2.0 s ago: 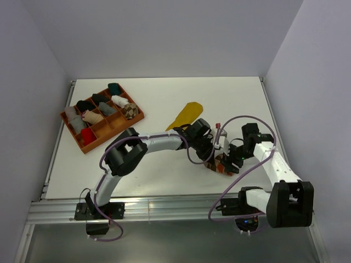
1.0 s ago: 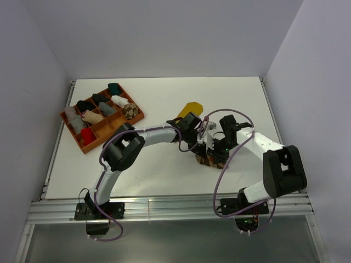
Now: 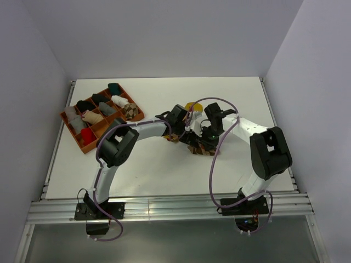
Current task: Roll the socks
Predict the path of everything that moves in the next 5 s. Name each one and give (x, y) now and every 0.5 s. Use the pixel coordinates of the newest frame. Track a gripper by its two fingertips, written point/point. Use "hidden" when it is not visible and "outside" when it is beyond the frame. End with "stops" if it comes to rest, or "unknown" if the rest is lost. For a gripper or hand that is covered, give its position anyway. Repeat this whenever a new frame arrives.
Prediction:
brown argyle sock: (201, 148) (199, 151) (202, 150) (207, 151) (209, 153) (211, 155) (213, 156) (214, 157) (215, 155) stops
robot's left gripper: (197, 147)/(198, 148) (189, 146)/(194, 147) (188, 139)/(193, 140) (191, 141)/(198, 146) (196, 143)/(203, 154) (200, 143)/(205, 156) (207, 146)/(210, 160) (208, 151)/(210, 161) (210, 154)/(211, 156) stops
robot's right gripper: (206, 150)/(207, 147) (201, 154)/(201, 151) (207, 152)/(208, 150) (208, 152)/(208, 151) (208, 155)/(209, 154) (209, 156)/(210, 155) (211, 157)/(212, 156) (212, 157)/(213, 156) (213, 151)/(216, 147) (221, 139)/(223, 137) (224, 153)/(227, 150)

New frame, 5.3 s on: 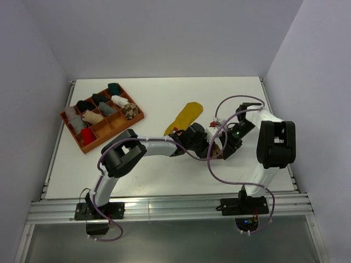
robot's left gripper: (209, 151)/(211, 154) (208, 148)/(210, 151) (207, 147)/(209, 149) (206, 147)/(209, 150) (206, 147)/(209, 150) (206, 148)/(209, 150) (207, 148)/(209, 150) (209, 151)/(211, 154) (214, 156)/(216, 159) (221, 160)/(221, 164) (223, 167)/(223, 170)
robot's right gripper: (224, 159)/(226, 156) (224, 151)/(229, 151) (222, 151)/(229, 153) (221, 146)/(227, 150) (221, 146)/(226, 149) (217, 146)/(222, 150) (218, 147)/(218, 147) (217, 148)/(217, 148) (217, 146)/(217, 146) (217, 148)/(217, 148) (214, 135)/(220, 135)

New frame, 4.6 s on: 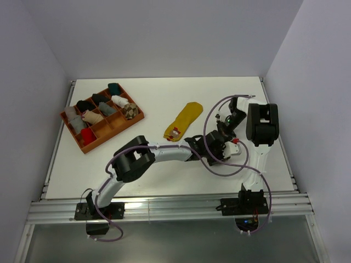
brown argyle sock: hidden (222, 167) (220, 166) (215, 163) (211, 161) (209, 160) (207, 160) (206, 160) (204, 158) (202, 156) (201, 155)
robot's left gripper: (221, 160)/(221, 164) (223, 169)/(223, 171) (220, 168)/(220, 170) (214, 166)/(215, 166) (210, 163)/(211, 164) (207, 162)/(208, 162) (207, 162)/(208, 162) (205, 162)/(207, 162) (204, 162)/(205, 162) (203, 160)/(204, 160) (201, 155)/(203, 155)
robot's right gripper: (217, 148)/(217, 148) (215, 131)/(221, 132) (235, 120)/(241, 121) (233, 133)/(238, 130) (228, 155)/(231, 144) (218, 163)/(219, 148) (211, 168)/(210, 153) (209, 168)/(209, 153) (206, 165)/(207, 158) (206, 164)/(207, 157) (205, 159)/(206, 153)

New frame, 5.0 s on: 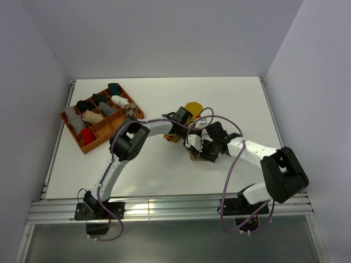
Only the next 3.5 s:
brown argyle sock: (201, 155) (198, 151) (196, 150) (197, 149) (197, 148) (195, 145) stops
robot's left gripper: (201, 155)/(203, 155) (197, 150)/(204, 150) (194, 144)/(201, 145) (194, 144)/(200, 146) (194, 143)/(201, 145) (190, 138)/(199, 141) (184, 120)/(195, 125) (156, 114)/(172, 121)
robot's right gripper: (205, 159)/(206, 152) (206, 157)/(208, 151) (204, 155)/(205, 154) (205, 155)/(206, 152) (208, 153)/(209, 148) (209, 147)/(213, 139) (215, 138)/(221, 129) (225, 123)/(240, 114)

